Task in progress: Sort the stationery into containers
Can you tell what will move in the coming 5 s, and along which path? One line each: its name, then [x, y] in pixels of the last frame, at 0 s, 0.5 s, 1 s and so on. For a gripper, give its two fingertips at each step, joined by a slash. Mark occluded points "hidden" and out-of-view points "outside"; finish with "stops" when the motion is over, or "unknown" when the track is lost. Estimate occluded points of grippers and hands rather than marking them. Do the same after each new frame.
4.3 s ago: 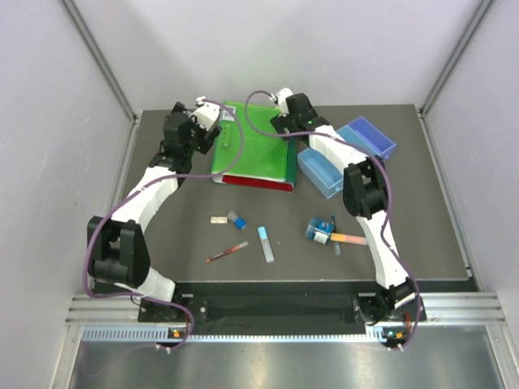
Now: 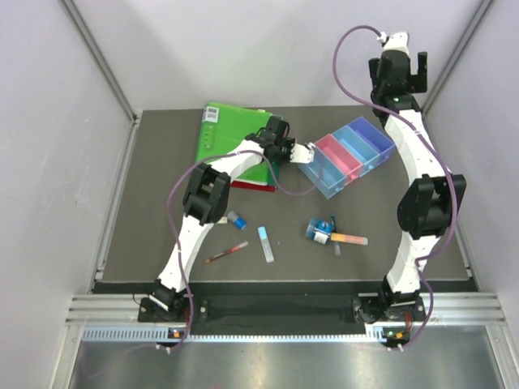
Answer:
stack of green and red binders: [238, 146] [227, 145] [217, 144] [204, 145] [190, 147] [176, 148] [163, 149] [149, 150] [144, 151] stops
robot's left gripper: [285, 154]/[285, 154] [281, 153]/[281, 153] [262, 146]/[262, 146] [243, 148]/[243, 148] [223, 150]/[223, 150] [204, 151]/[204, 151] [191, 151]/[191, 151] [230, 149]/[230, 149] [259, 122]/[265, 136] [229, 105]/[248, 127] [208, 86]/[232, 109]
robot's right gripper: [392, 80]/[424, 77] [389, 83]/[422, 81] [388, 84]/[421, 82] [384, 84]/[417, 82] [379, 84]/[412, 81] [375, 84]/[408, 80] [372, 84]/[404, 80] [368, 85]/[400, 79] [353, 97]/[383, 86] [348, 124]/[372, 108] [345, 151]/[363, 134]

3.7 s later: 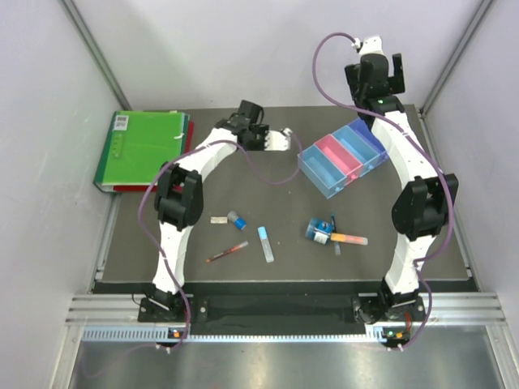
four-compartment colored organizer: [346, 156] [346, 156] [346, 156] [346, 156] [346, 156] [345, 157] [338, 159] [321, 162] [304, 165] [300, 167] [296, 169]
robot's left gripper: [255, 143]/[255, 143] [249, 116]/[263, 138] [217, 93]/[240, 115] [207, 88]/[231, 111] [206, 88]/[230, 110] [206, 91]/[230, 113] [206, 91]/[230, 113] [206, 91]/[229, 114] [208, 95]/[230, 119] [213, 100]/[233, 125] [214, 109]/[233, 134]
robot's right gripper: [365, 85]/[397, 79] [350, 107]/[378, 94] [347, 136]/[368, 119] [345, 151]/[362, 134] [341, 157]/[354, 143] [345, 157]/[348, 154] [339, 158]/[339, 157] [322, 159]/[322, 159] [300, 164]/[301, 164] [297, 164]/[297, 164] [294, 170]/[295, 170]

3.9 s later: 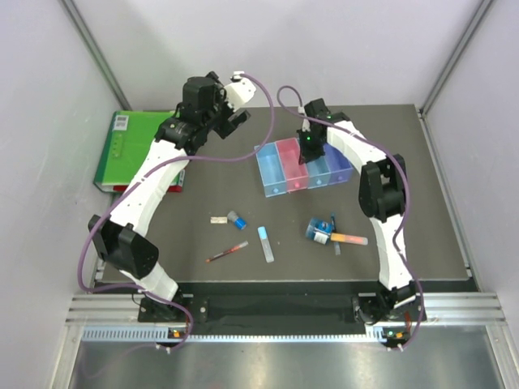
four-compartment colored organizer: [304, 165] [300, 166] [296, 169] [291, 174] [290, 175] [289, 170] [288, 163] stops
robot's left gripper: [208, 94]/[229, 119] [213, 100]/[233, 125] [214, 109]/[233, 134] [212, 108]/[232, 133] [212, 110]/[232, 134] [211, 111]/[232, 134] [209, 110]/[230, 133] [202, 106]/[226, 127] [199, 104]/[224, 123] [198, 124]/[222, 144] [205, 135]/[224, 160]
robot's right gripper: [301, 164]/[301, 164] [297, 163]/[297, 163] [294, 170]/[295, 170] [289, 174]/[290, 174] [289, 174]/[290, 174] [289, 170]/[290, 170] [287, 162]/[288, 162] [285, 158]/[289, 158] [277, 155]/[299, 155] [270, 133]/[296, 128] [295, 153]/[316, 134]

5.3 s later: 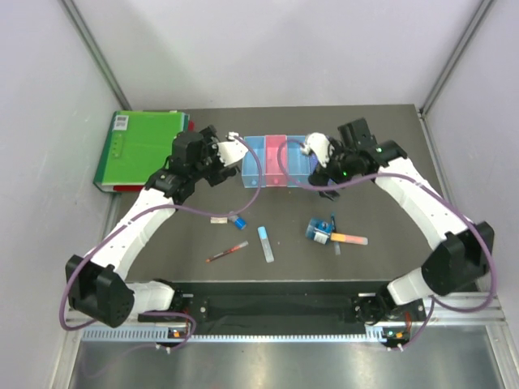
orange highlighter: [349, 239] [349, 239] [349, 239] [349, 238] [352, 236] [352, 225] [341, 200] [319, 170] [298, 140] [294, 143] [295, 151]
robot's left gripper: [208, 141]/[224, 167] [210, 141]/[226, 167] [213, 137]/[229, 163] [213, 136]/[229, 162] [212, 135]/[228, 162] [212, 134]/[228, 161] [212, 133]/[229, 160] [209, 129]/[226, 156] [206, 128]/[222, 155] stops
robot's right gripper: [322, 194]/[334, 168] [344, 236]/[347, 209] [346, 240]/[347, 218] [344, 240]/[344, 221] [345, 238]/[345, 233] [348, 230]/[349, 224] [332, 196]/[334, 191] [308, 152]/[312, 149] [293, 132]/[298, 131] [290, 139]/[294, 138] [293, 149]/[297, 148]

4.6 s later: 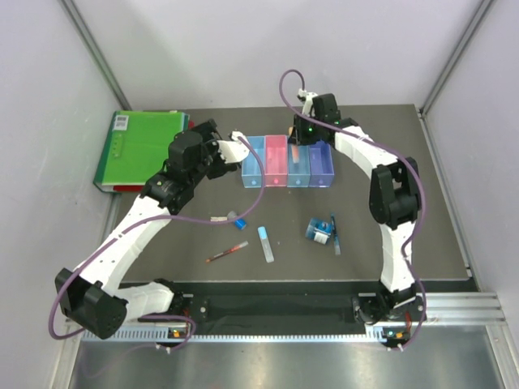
orange highlighter: [294, 145] [295, 153] [295, 157] [292, 159] stops
robot's left gripper: [204, 128]/[221, 155] [204, 130]/[221, 157] [206, 138]/[223, 164] [220, 158]/[242, 175] [244, 193]/[267, 204] [250, 216]/[271, 227] [253, 244]/[273, 252] [260, 242]/[280, 252] [254, 233]/[273, 242] [262, 234]/[272, 241] [268, 239]/[273, 242]
robot's right gripper: [291, 142]/[295, 141] [293, 151]/[298, 151] [291, 152]/[300, 151] [299, 134]/[311, 132] [314, 102]/[329, 97] [321, 139]/[336, 130] [331, 126]/[349, 114] [335, 126]/[355, 115] [335, 126]/[355, 115] [337, 125]/[358, 114] [339, 124]/[361, 113]

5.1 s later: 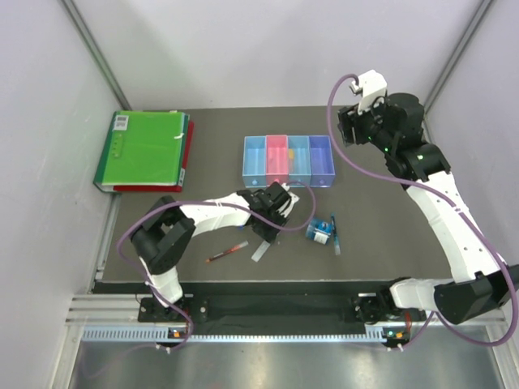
light blue highlighter: [266, 246] [280, 205] [285, 149] [292, 152] [298, 156] [303, 160] stops
robot's left gripper: [267, 238]/[272, 241] [284, 195]/[289, 199] [287, 137]/[293, 140] [303, 141]/[308, 142] [299, 149]/[304, 150] [296, 146]/[309, 149] [291, 133]/[307, 149] [255, 183]/[258, 211] [243, 218]/[240, 245] [246, 233]/[239, 258] [248, 241]/[246, 248]
robot's right gripper: [341, 124]/[363, 113] [368, 123]/[394, 118] [381, 116]/[408, 111] [381, 116]/[408, 111] [378, 116]/[405, 111] [377, 116]/[403, 111] [364, 143]/[389, 137] [354, 181]/[374, 174] [341, 197]/[359, 190] [341, 196]/[360, 189] [342, 186]/[361, 179]

